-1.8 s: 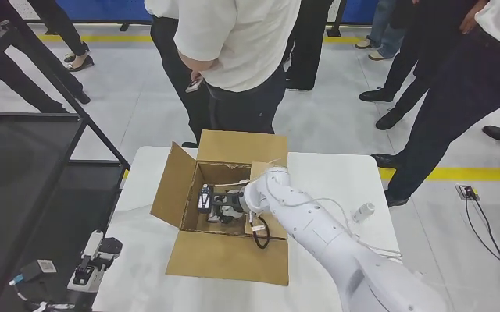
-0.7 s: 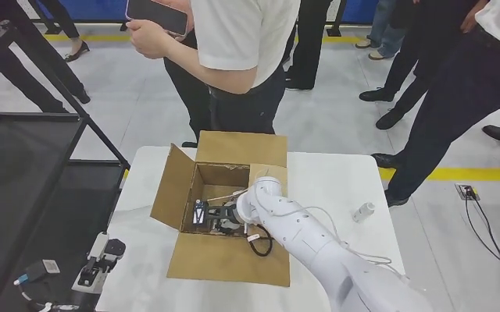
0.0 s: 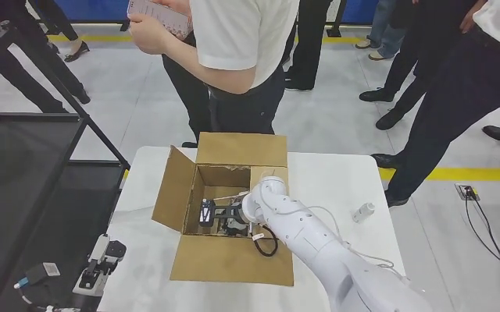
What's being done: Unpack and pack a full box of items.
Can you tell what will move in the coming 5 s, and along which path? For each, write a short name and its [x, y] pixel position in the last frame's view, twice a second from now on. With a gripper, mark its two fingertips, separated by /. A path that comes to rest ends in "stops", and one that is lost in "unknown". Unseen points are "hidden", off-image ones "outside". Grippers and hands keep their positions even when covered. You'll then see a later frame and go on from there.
small white bottle: [363, 212] [363, 212] [363, 212] [363, 212] [363, 212] [363, 212] [363, 212] [363, 212] [363, 212] [363, 212] [355, 199]
robot's left gripper: [115, 243]/[103, 236] [116, 242]/[105, 235] [117, 241]/[106, 233] [121, 237]/[111, 229] [121, 237]/[112, 228] [129, 234]/[121, 227] [130, 236]/[122, 229] [128, 238]/[118, 231] [125, 238]/[113, 231] stops
robot's right gripper: [219, 233]/[221, 219] [217, 234]/[219, 213] [209, 228]/[212, 198] [202, 228]/[204, 179] [232, 234]/[249, 178] [310, 226]/[352, 188] [349, 222]/[398, 201] [355, 220]/[402, 203] [360, 214]/[399, 204] [353, 211]/[385, 201] [357, 197]/[364, 193]

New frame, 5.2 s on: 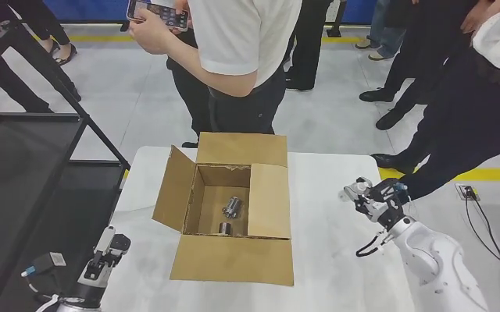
small white bottle: [352, 192] [302, 183] [243, 175] [228, 179] [225, 181] [212, 187] [209, 194] [209, 196] [210, 206] stops
robot's left gripper: [120, 236]/[109, 228] [110, 240]/[94, 233] [105, 245]/[87, 239] [105, 247]/[87, 243] [108, 246]/[92, 241] [108, 250]/[92, 246] [109, 250]/[93, 247] [113, 250]/[99, 247] [110, 251]/[97, 248] [113, 251]/[101, 248] [115, 251]/[103, 247]
robot's right gripper: [346, 186]/[353, 182] [291, 181]/[298, 173] [233, 179]/[239, 169] [218, 174]/[223, 166] [214, 178]/[220, 169] [201, 185]/[206, 177] [200, 192]/[205, 185] [199, 196]/[204, 188] [202, 204]/[207, 197] [201, 212]/[211, 196] [196, 214]/[210, 189]

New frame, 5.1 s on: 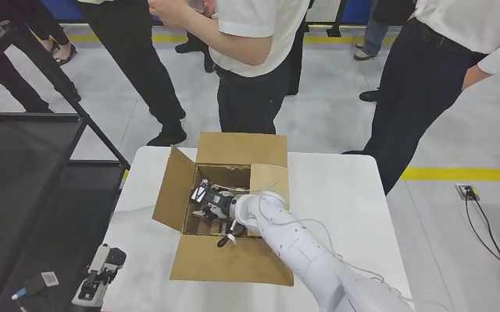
robot's left gripper: [115, 250]/[103, 247] [116, 247]/[104, 243] [116, 247]/[104, 245] [122, 251]/[112, 251] [128, 222]/[126, 221] [155, 209]/[171, 209] [194, 216]/[219, 222] [199, 218]/[226, 225] [207, 219]/[237, 222] [209, 221]/[238, 224] [210, 222]/[239, 224]
robot's right gripper: [193, 217]/[210, 185] [184, 215]/[204, 172] [181, 213]/[202, 166] [187, 226]/[207, 173] [192, 221]/[216, 167] [223, 226]/[252, 175] [249, 210]/[281, 177] [249, 204]/[280, 175] [248, 192]/[270, 176] [241, 201]/[263, 185] [240, 201]/[263, 185]

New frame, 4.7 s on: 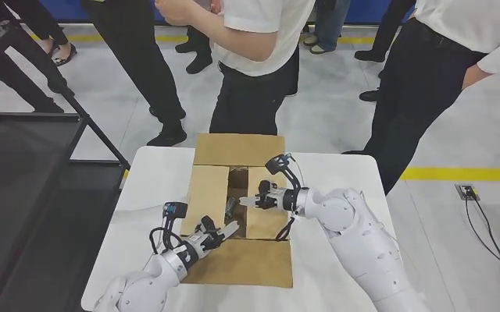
robot's left gripper: [209, 221]/[239, 224] [208, 220]/[237, 222] [179, 214]/[199, 229] [133, 223]/[143, 240] [142, 232]/[151, 242] [146, 255]/[155, 261] [155, 259]/[165, 264] [173, 274]/[183, 287] [178, 272]/[183, 291] [180, 260]/[182, 280] [179, 248]/[179, 267]
robot's right gripper: [239, 202]/[262, 186] [240, 198]/[262, 182] [257, 190]/[275, 165] [258, 190]/[276, 166] [271, 158]/[294, 146] [281, 147]/[304, 145] [283, 147]/[304, 148] [274, 152]/[294, 154] [265, 157]/[285, 157] [271, 157]/[283, 155] [272, 154]/[283, 148]

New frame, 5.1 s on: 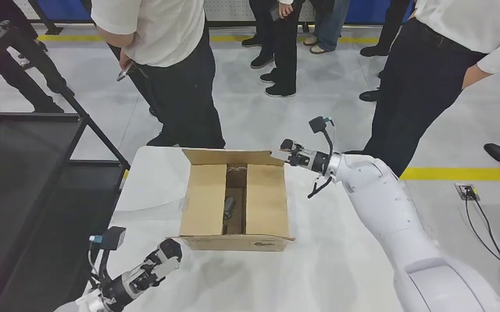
robot's left gripper: [177, 244]/[177, 262] [182, 222]/[197, 230] [193, 220]/[213, 224] [197, 226]/[219, 234] [197, 220]/[220, 223] [197, 218]/[221, 219] [200, 215]/[228, 216] [177, 204]/[191, 196] [123, 214]/[122, 191] [126, 217]/[125, 193] [146, 226]/[151, 199]
robot's right gripper: [271, 154]/[282, 146] [262, 160]/[274, 147] [258, 172]/[269, 159] [260, 168]/[269, 160] [255, 163]/[266, 168] [255, 160]/[266, 172] [250, 170]/[263, 186] [253, 176]/[263, 192] [253, 180]/[263, 194] stops

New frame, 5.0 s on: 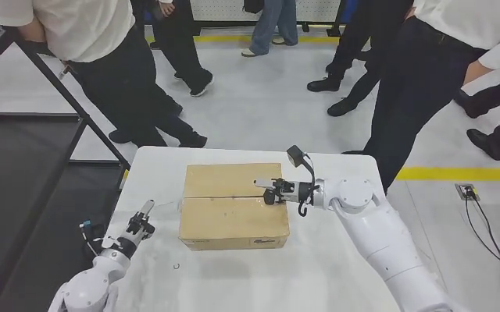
clear tape strip: [148, 212] [148, 212] [147, 211] [135, 205] [122, 200] [127, 198] [135, 202] [143, 207] [143, 207] [143, 202] [141, 196]
robot's left gripper: [146, 226]/[151, 199] [162, 229]/[161, 199] [168, 215]/[156, 185] [149, 203]/[129, 176] [140, 194]/[116, 171] [144, 193]/[124, 166] [144, 196]/[124, 166] [152, 215]/[138, 184] [155, 213]/[141, 182] [158, 199]/[142, 168] [146, 188]/[119, 165]

